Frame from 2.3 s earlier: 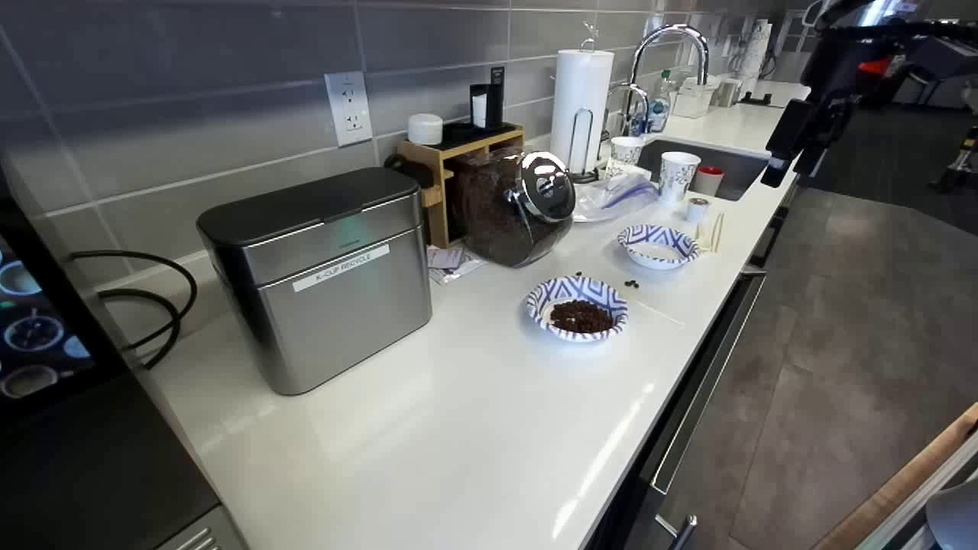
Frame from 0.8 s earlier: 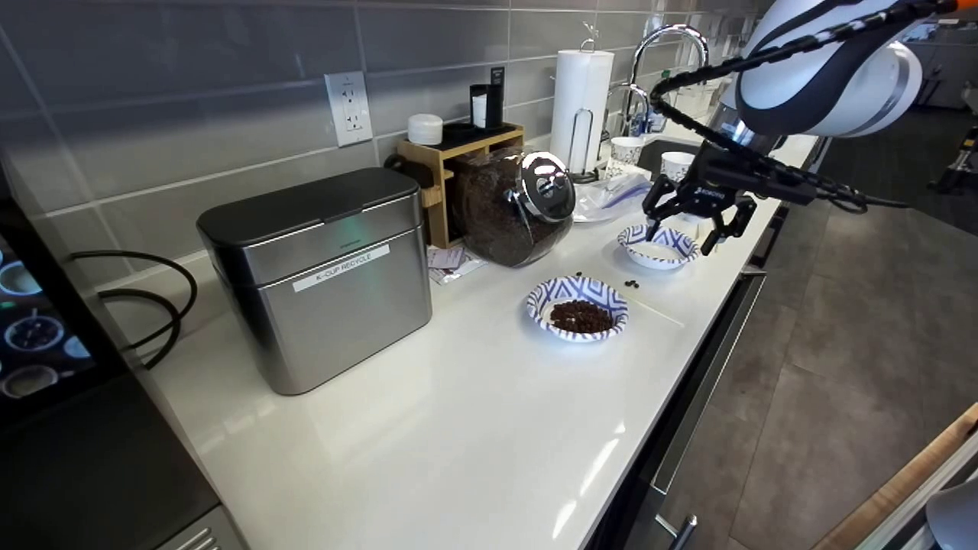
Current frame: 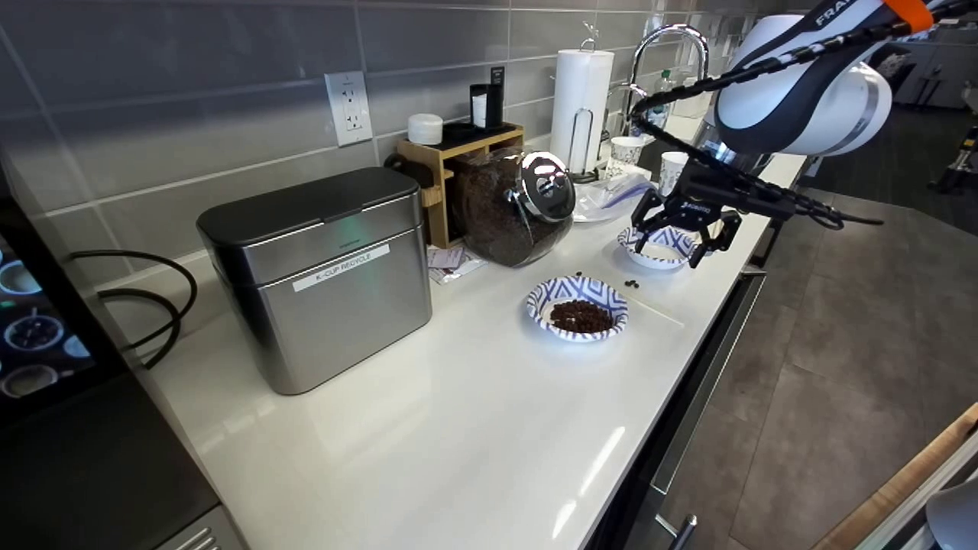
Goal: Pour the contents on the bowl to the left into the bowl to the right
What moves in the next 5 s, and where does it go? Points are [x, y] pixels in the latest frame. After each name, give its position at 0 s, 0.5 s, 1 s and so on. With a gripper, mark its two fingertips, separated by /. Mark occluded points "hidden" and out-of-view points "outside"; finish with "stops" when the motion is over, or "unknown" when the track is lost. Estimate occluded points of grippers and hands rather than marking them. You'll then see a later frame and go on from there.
gripper: [688, 265]/[638, 252] [684, 267]/[634, 257] [677, 274]/[627, 265] [670, 277]/[620, 269] [661, 277]/[614, 271] [651, 283]/[612, 278] [644, 285]/[615, 281] [639, 284]/[622, 282] [638, 284]/[627, 283] stops

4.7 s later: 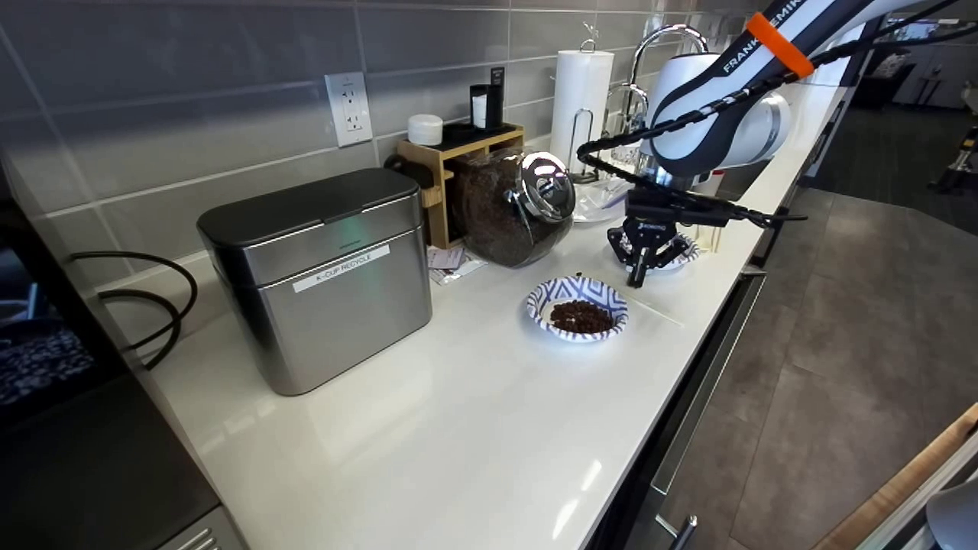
coffee bean: [631, 284] [631, 281] [636, 283] [644, 289] [646, 296] [648, 303] [651, 306] stops
coffee bean: [636, 286] [636, 283] [640, 284] [648, 291] [651, 298] [653, 304] [656, 307] stops
gripper: [637, 284]/[631, 283] [635, 282]/[630, 281] [641, 283]/[636, 283] [647, 290]/[642, 290] [649, 296]/[645, 297] [649, 302]/[646, 303] [653, 305]/[650, 306] stops

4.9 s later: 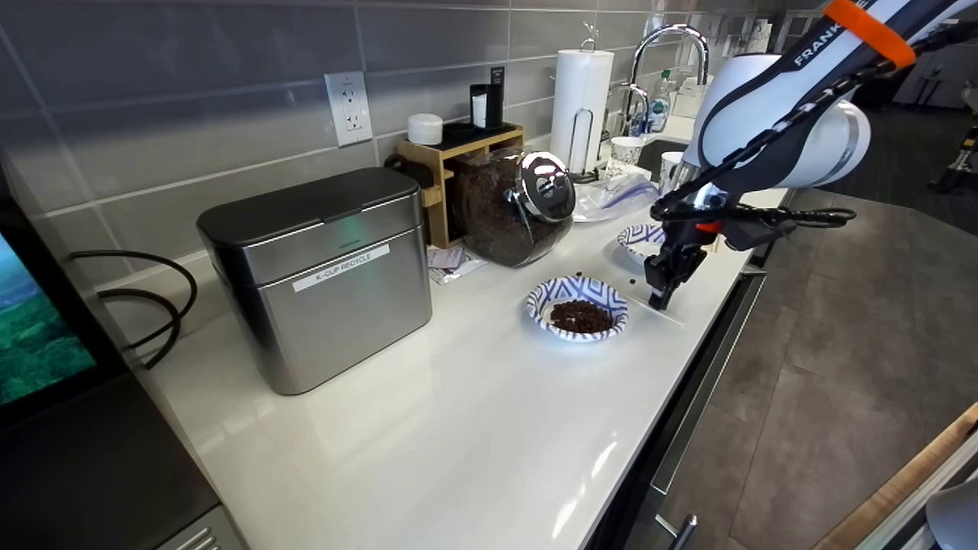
gripper: [657, 305]/[654, 306] [658, 306]/[654, 307] [658, 306]/[655, 308] [660, 306]/[653, 309] [665, 305]/[650, 312] [674, 293]/[645, 306] [676, 287]/[646, 301] [667, 278]/[638, 294] [655, 277]/[627, 293] [650, 281]/[623, 297] [648, 283]/[623, 298]

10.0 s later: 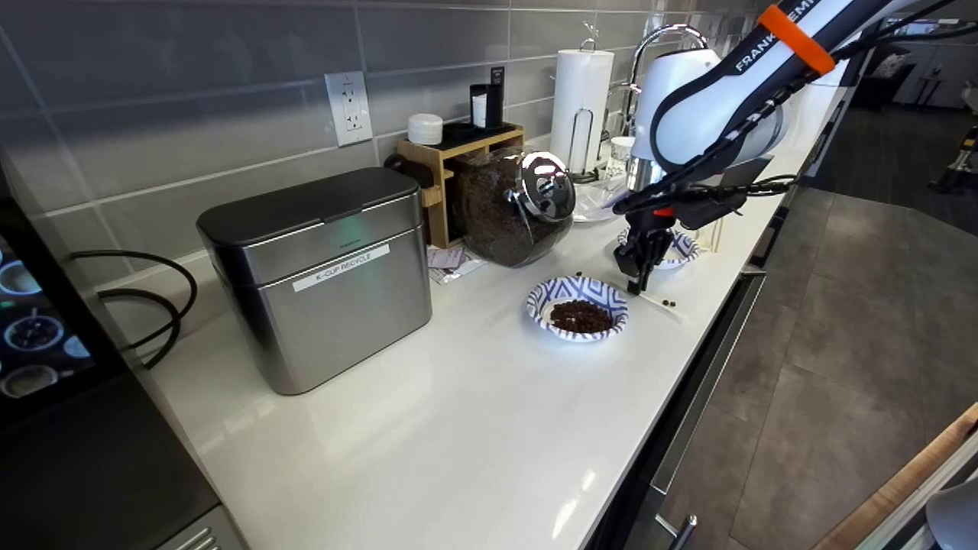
white plastic utensil: [660, 302] [659, 298] [660, 291] [660, 280] [663, 265] [672, 253] [685, 243] [688, 236] [691, 230] [685, 222] [672, 214]
coffee bean: [665, 301] [665, 296] [666, 290] [666, 279] [669, 265] [676, 251] [689, 241] [693, 235] [695, 228] [686, 221] [670, 214]
coffee bean: [672, 304] [672, 298] [672, 291] [674, 280] [677, 265] [684, 253] [695, 243] [699, 237] [702, 231] [692, 225] [674, 218]
gripper: [637, 290]/[633, 292] [637, 285]/[633, 287] [638, 278]/[634, 280] [639, 267]/[635, 270] [641, 255]/[637, 257] [650, 242]/[646, 243] [665, 232]/[661, 234] [672, 224]/[667, 225] [677, 219]/[671, 220] [681, 210]/[675, 210] [666, 194]/[660, 193]

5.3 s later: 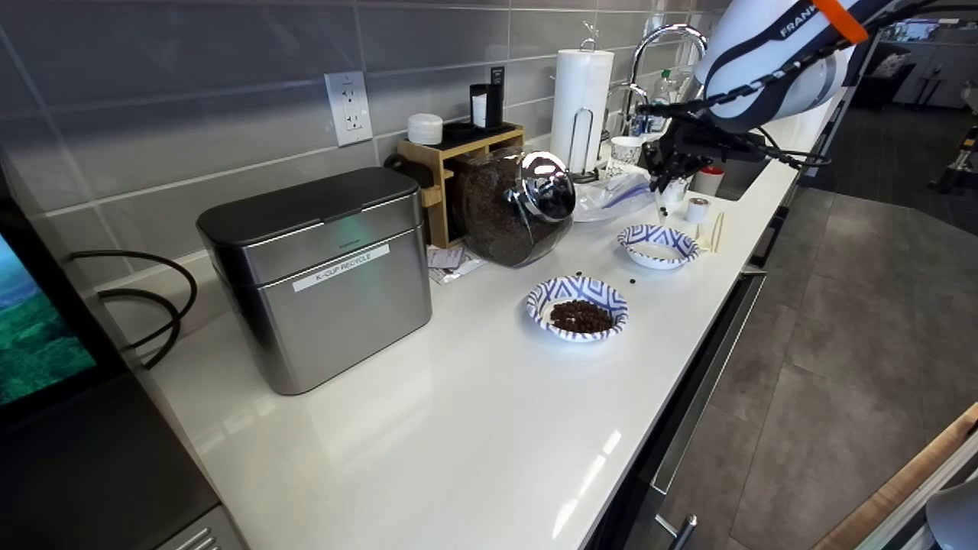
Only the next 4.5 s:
white plastic utensil: [665, 209] [667, 195] [668, 188] [655, 224] [647, 241] [639, 259] [650, 247] [662, 234] [671, 226] [657, 252]
coffee bean: [662, 209] [649, 255] stops
coffee bean: [665, 214] [669, 260] stops
gripper: [657, 189]/[651, 189] [666, 173]/[661, 172] [668, 170]/[663, 169] [653, 207]/[647, 206] [626, 241]/[621, 240] [631, 240]/[625, 239] [672, 203]/[666, 203] [667, 191]/[662, 192] [651, 209]/[647, 211] [635, 235]/[632, 237]

